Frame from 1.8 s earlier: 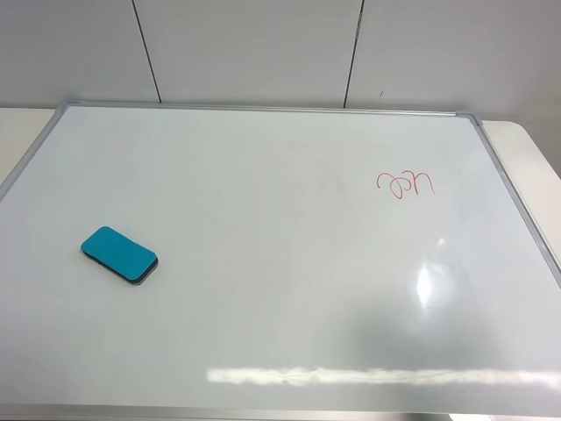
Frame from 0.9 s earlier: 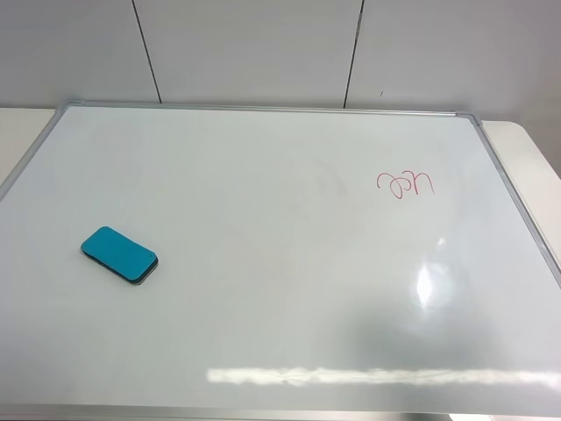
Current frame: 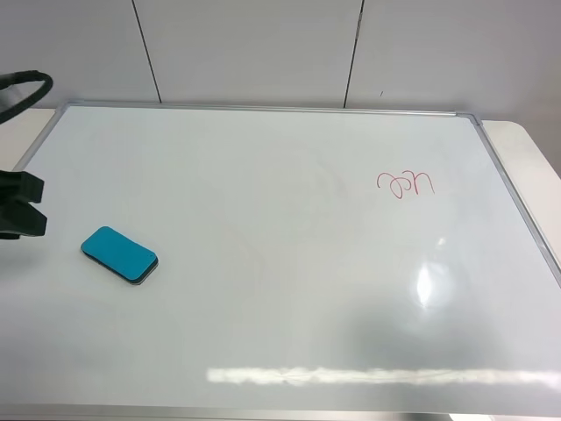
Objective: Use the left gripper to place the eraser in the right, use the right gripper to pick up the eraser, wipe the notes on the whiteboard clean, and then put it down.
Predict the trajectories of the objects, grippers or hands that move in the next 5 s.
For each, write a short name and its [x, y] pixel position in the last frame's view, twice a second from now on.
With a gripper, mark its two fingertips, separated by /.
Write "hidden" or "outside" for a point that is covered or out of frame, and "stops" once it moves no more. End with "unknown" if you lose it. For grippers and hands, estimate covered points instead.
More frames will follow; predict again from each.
blue whiteboard eraser: [119, 255] [119, 255] [119, 255] [136, 258] [163, 263] [189, 268] [190, 268] [197, 266] [204, 265] [256, 269] [325, 272]
left gripper: [43, 235]/[46, 228] [64, 237]/[67, 231] [85, 239]/[89, 234] [118, 244]/[123, 240] [159, 251]/[165, 247] [200, 257]/[206, 254] [225, 257]/[232, 254] [216, 255]/[223, 252] [207, 253]/[213, 250] [257, 258]/[263, 254] [328, 261]/[334, 257]

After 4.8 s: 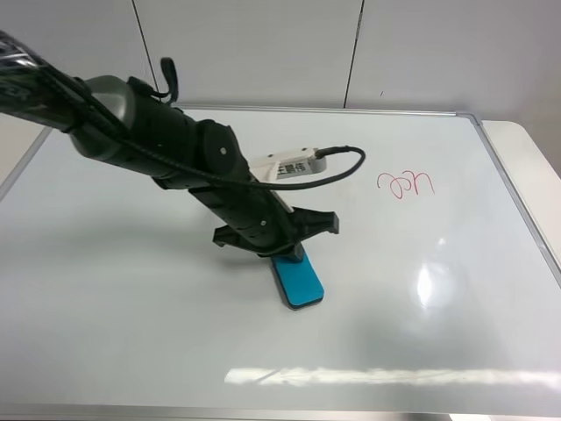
blue whiteboard eraser: [295, 274] [358, 271] [421, 268] stops
left gripper: [297, 261]/[303, 258] [361, 260]/[368, 257] [425, 258]/[432, 255] [359, 174]/[366, 172] [166, 114]/[174, 112] outside outside outside outside outside outside

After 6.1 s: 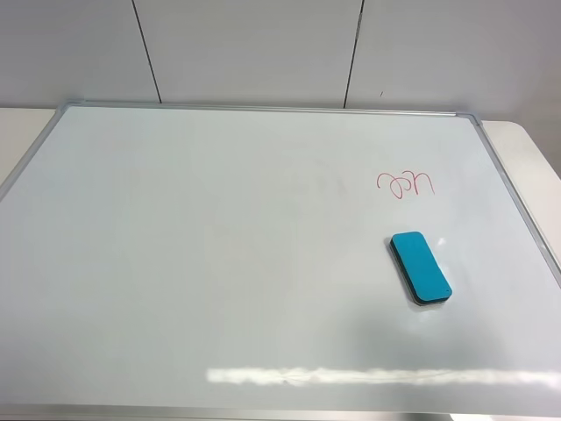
blue whiteboard eraser: [421, 268] [421, 268] [421, 268] [421, 268] [421, 268] [421, 268] [421, 268] [421, 268] [421, 268] [421, 267] [428, 259]
right gripper: outside outside [472, 229]/[559, 231] [425, 248]/[506, 246] [397, 263]/[471, 258] [387, 270]/[457, 258] [386, 270]/[455, 253] [384, 267]/[452, 250] [380, 266]/[449, 252] [390, 263]/[441, 255] [403, 253]/[444, 247]

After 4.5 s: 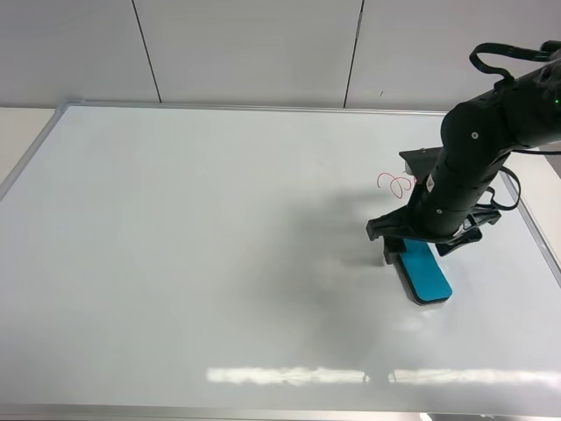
blue whiteboard eraser: [421, 268] [428, 259] [428, 232] [423, 186] [438, 185] [452, 183] [448, 183] [416, 186] [383, 188] [412, 255] [414, 266]
right gripper: [389, 263]/[441, 255] [402, 253]/[444, 248] [407, 225]/[441, 221] [403, 180]/[434, 176] [417, 178]/[448, 174] [432, 177]/[462, 173] [428, 177]/[458, 173] [396, 178]/[427, 175] [364, 180]/[396, 177] [390, 245]/[426, 244] [394, 256]/[430, 258]

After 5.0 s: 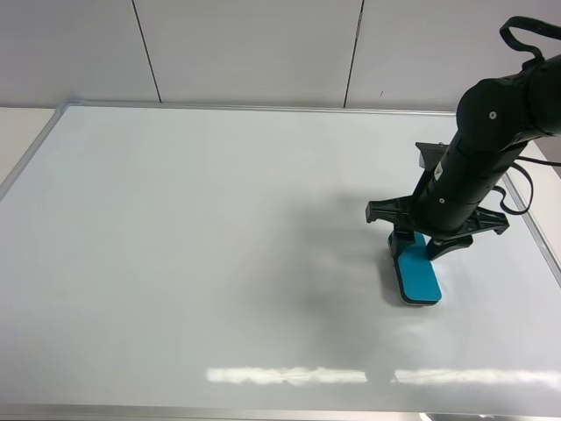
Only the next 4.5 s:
blue whiteboard eraser: [415, 267] [403, 268] stops
right gripper: [394, 257]/[430, 259] [372, 240]/[443, 247] [454, 153]/[536, 172] outside outside outside outside outside outside outside

